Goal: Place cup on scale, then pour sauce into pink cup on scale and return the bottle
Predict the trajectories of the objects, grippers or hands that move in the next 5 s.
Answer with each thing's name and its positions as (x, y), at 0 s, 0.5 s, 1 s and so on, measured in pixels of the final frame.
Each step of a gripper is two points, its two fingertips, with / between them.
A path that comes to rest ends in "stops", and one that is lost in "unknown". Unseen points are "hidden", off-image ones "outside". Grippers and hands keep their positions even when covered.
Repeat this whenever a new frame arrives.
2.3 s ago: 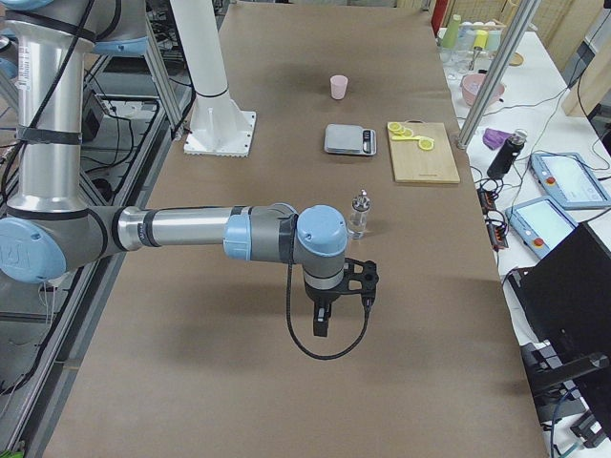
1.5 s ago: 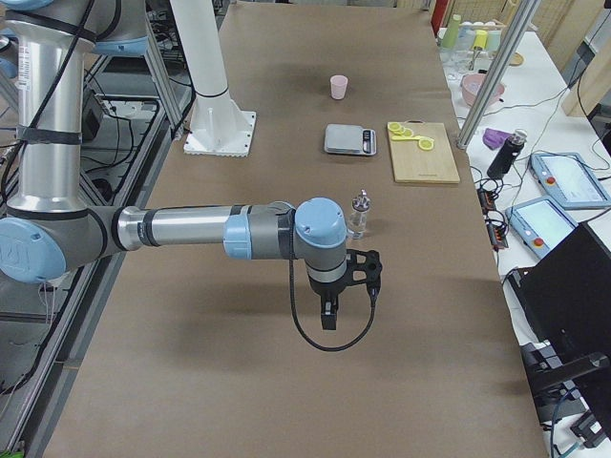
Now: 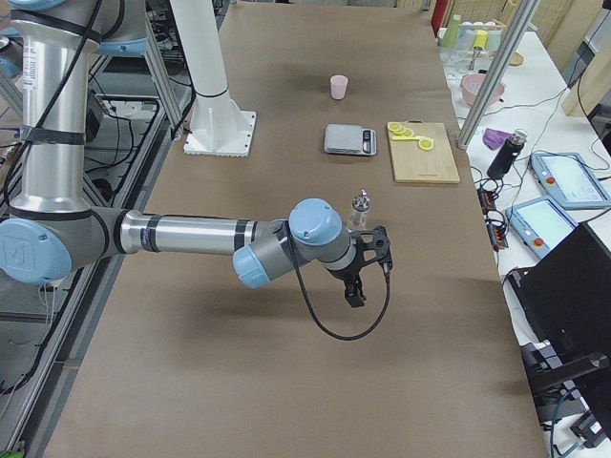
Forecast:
pink plastic cup: (339, 87) (339, 87) (339, 87) (339, 87) (339, 87) (339, 87) (341, 86) (345, 86) (353, 89) (361, 93) (363, 102)
robot's left gripper: outside (367, 12)/(364, 17) (355, 39)/(355, 44) (345, 59)/(346, 65) (340, 72)/(340, 79) (337, 79)/(336, 84) (337, 82)/(337, 82) (346, 80)/(346, 80) (356, 82)/(356, 82) (360, 83)/(360, 83) (364, 98)/(364, 98)
robot's right gripper: (357, 265)/(362, 299) (365, 247)/(364, 278) (361, 249)/(359, 278) (358, 251)/(356, 279) (357, 251)/(355, 280) stops

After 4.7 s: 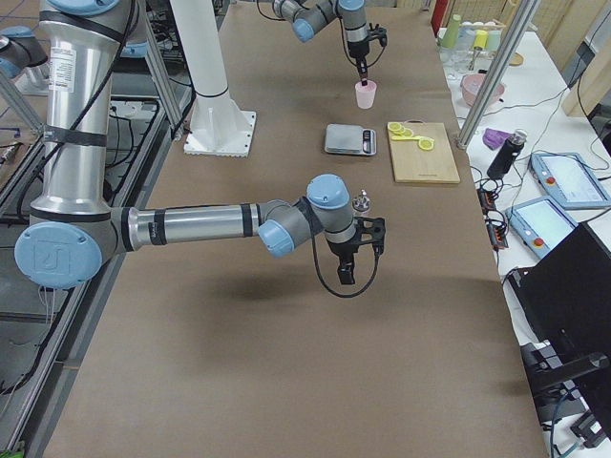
pink plastic cup: (366, 94) (360, 109) (355, 119) (348, 123) stops
robot's left gripper: (364, 89)/(364, 89) (361, 105)/(361, 106) (352, 112)/(352, 113) (346, 116)/(346, 116) (346, 117)/(346, 118) (346, 118)/(346, 119) (346, 118)/(346, 120) (347, 109)/(346, 119) (357, 82)/(354, 94) (372, 47)/(365, 60) (378, 19)/(368, 31)
robot's right gripper: (354, 253)/(352, 282) (353, 255)/(351, 283) (352, 256)/(349, 285) (351, 256)/(348, 285) (351, 256)/(348, 285) (351, 256)/(348, 285) (351, 256)/(348, 285) (352, 256)/(349, 285) (353, 248)/(353, 277) (354, 228)/(360, 256) (346, 219)/(353, 246)

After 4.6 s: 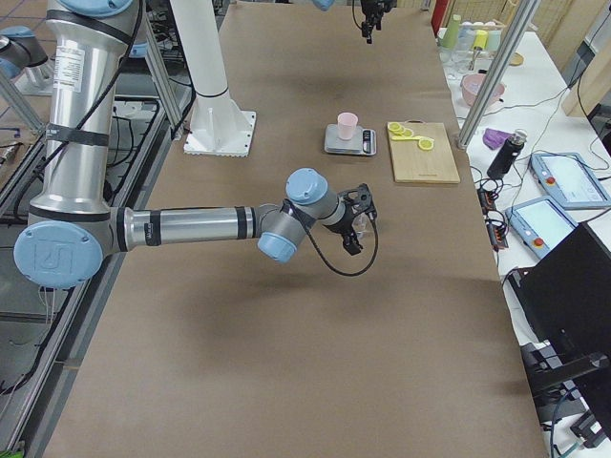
robot's left gripper: (375, 40)/(367, 53) (378, 14)/(368, 25) (373, 3)/(363, 14) stops
robot's right gripper: (353, 224)/(360, 251) (344, 219)/(351, 246) (335, 215)/(339, 241) (335, 211)/(337, 235) (343, 210)/(346, 232) (349, 208)/(353, 230) (351, 211)/(355, 232) (352, 216)/(356, 237) (354, 216)/(358, 236) stops

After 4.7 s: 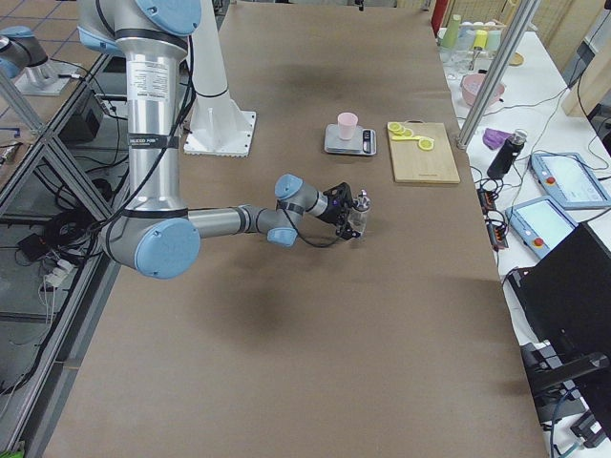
clear glass sauce bottle: (359, 216) (360, 215) (360, 214) (361, 213) (362, 203) (362, 191) (363, 178) (361, 166) (358, 156) (356, 153) (353, 151)
robot's left gripper: (369, 4)/(360, 15) (369, 4)/(360, 15) (369, 4)/(360, 15) (368, 3)/(360, 14) outside/(354, 9) outside/(339, 3) outside/(333, 3) stops
robot's right gripper: (355, 217)/(359, 236) (356, 220)/(359, 234) (358, 218)/(361, 233) (359, 217)/(362, 231) (359, 210)/(362, 224) (359, 201)/(362, 214) (361, 191)/(364, 202) (359, 177)/(361, 185) (356, 167)/(358, 174) (355, 170)/(357, 174) (351, 168)/(353, 169)

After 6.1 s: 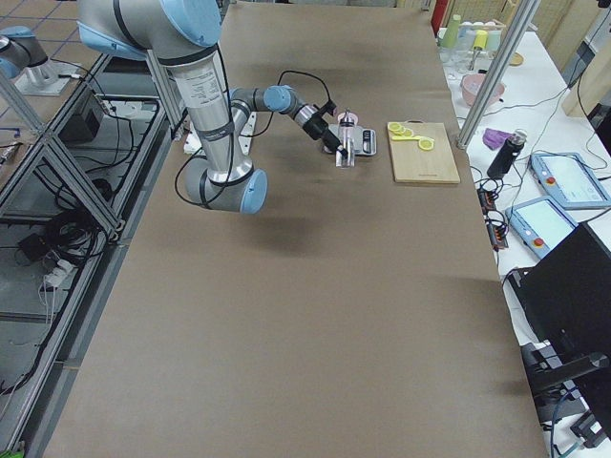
clear glass sauce bottle: (346, 141) (347, 139) (348, 137) (351, 135) (351, 135) (351, 135) (352, 132) (351, 130) (349, 129) stops
robot's right gripper: (346, 160)/(347, 157) (347, 158)/(348, 153) (350, 156)/(350, 149) (352, 154)/(351, 147) (352, 151)/(351, 142) (352, 153)/(351, 143) (352, 150)/(351, 139) (352, 148)/(350, 136) (349, 147)/(348, 134) (347, 145)/(345, 132) (344, 143)/(342, 129)

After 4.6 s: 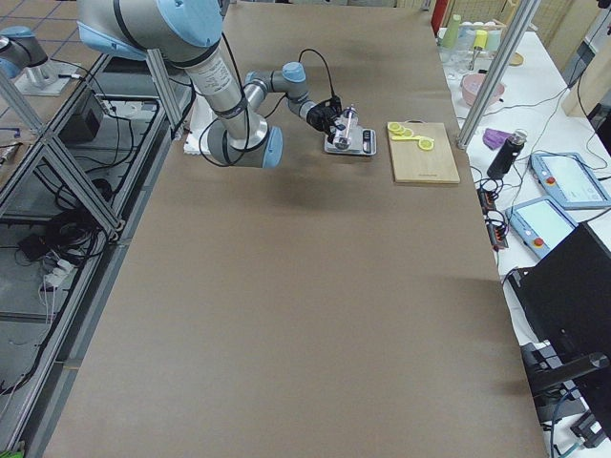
clear glass sauce bottle: (346, 129) (345, 128) (344, 128) (344, 126) (345, 124) (346, 122) (348, 122) (352, 121) (356, 124) (360, 128) (363, 131)
robot's right gripper: (347, 145)/(345, 131) (344, 143)/(342, 129) (344, 142)/(341, 127) (343, 142)/(341, 127) (344, 140)/(341, 125) (347, 139)/(343, 126) (349, 141)/(345, 129) (351, 144)/(349, 135) (360, 142)/(361, 137) (363, 144)/(365, 147) (358, 149)/(361, 158)

